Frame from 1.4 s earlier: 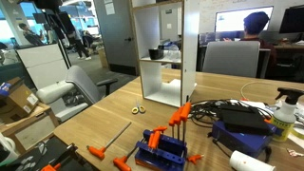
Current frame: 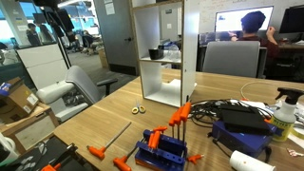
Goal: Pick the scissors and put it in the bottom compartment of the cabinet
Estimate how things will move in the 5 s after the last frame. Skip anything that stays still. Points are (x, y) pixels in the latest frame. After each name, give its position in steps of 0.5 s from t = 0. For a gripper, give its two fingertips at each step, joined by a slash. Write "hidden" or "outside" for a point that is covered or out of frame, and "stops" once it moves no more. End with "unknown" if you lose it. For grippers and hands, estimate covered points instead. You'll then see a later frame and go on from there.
gripper: (73, 42)/(62, 37) (81, 42)/(67, 43) (98, 39)/(79, 46) (116, 48)/(100, 55) (130, 61)/(116, 67) (142, 74)/(129, 78) (146, 85)/(134, 89) (142, 93)/(129, 96) (141, 101)/(129, 103) (143, 104)/(132, 106) (141, 104)/(137, 104)

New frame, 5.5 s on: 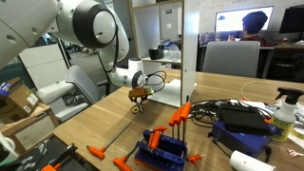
yellow-handled scissors: (139, 107) (141, 102) (144, 103) (146, 103) (148, 97) (149, 96) (151, 96) (153, 95) (156, 96) (157, 99) (157, 99)
gripper: (141, 104)/(137, 104) (143, 97)/(140, 98) (147, 101)/(143, 101) (151, 100)/(147, 99) (153, 92)/(150, 91) (158, 93)/(155, 92) (160, 90)/(157, 89) (161, 92)/(159, 91) (163, 92)/(160, 91) (165, 92)/(158, 88) (165, 93)/(157, 90)

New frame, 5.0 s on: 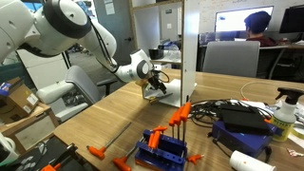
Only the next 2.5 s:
gripper: (165, 93)/(157, 90) (162, 95)/(155, 92) (153, 91)/(145, 89) (134, 96)/(124, 94) (118, 102)/(108, 98) (119, 104)/(108, 100)

